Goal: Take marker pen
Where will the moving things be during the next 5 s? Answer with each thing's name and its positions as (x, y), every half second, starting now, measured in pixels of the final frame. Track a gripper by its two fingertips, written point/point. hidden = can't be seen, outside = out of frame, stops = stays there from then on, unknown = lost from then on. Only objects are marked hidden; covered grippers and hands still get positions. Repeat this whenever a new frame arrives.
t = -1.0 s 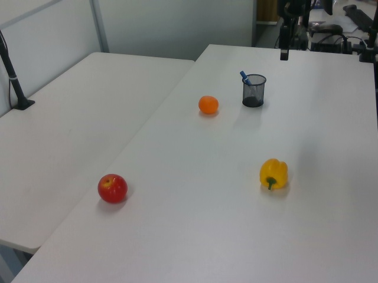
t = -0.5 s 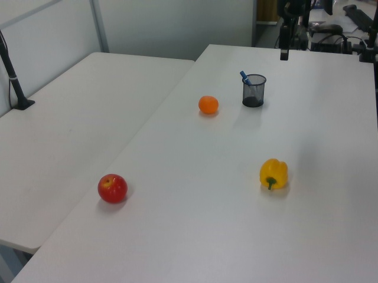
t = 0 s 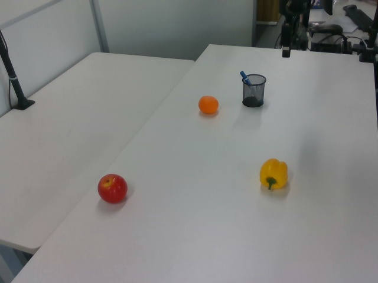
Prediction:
blue and white marker pen: (252, 88) (252, 88) (252, 88) (252, 88) (252, 88) (252, 88) (250, 82) (248, 66) (249, 53) (257, 77) (267, 99)
gripper: (291, 44)/(286, 56) (291, 36)/(283, 47) (267, 45)/(258, 56) (253, 59)/(244, 70) (244, 72)/(238, 78) (242, 73)/(238, 77) (239, 71)/(238, 73) (238, 49)/(236, 51) (237, 32)/(234, 33) (239, 60)/(237, 62) (248, 85)/(246, 87)

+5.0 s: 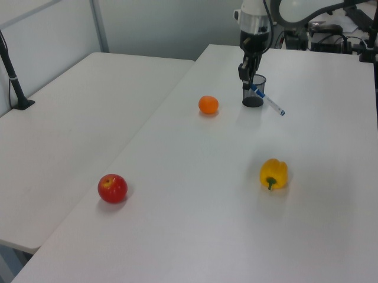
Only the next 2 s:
blue and white marker pen: (268, 100) (270, 125) (262, 143) stops
gripper: (248, 86)/(246, 89) (250, 113)/(248, 116) (250, 114)/(244, 123) (250, 104)/(240, 118) (274, 60)/(266, 74)

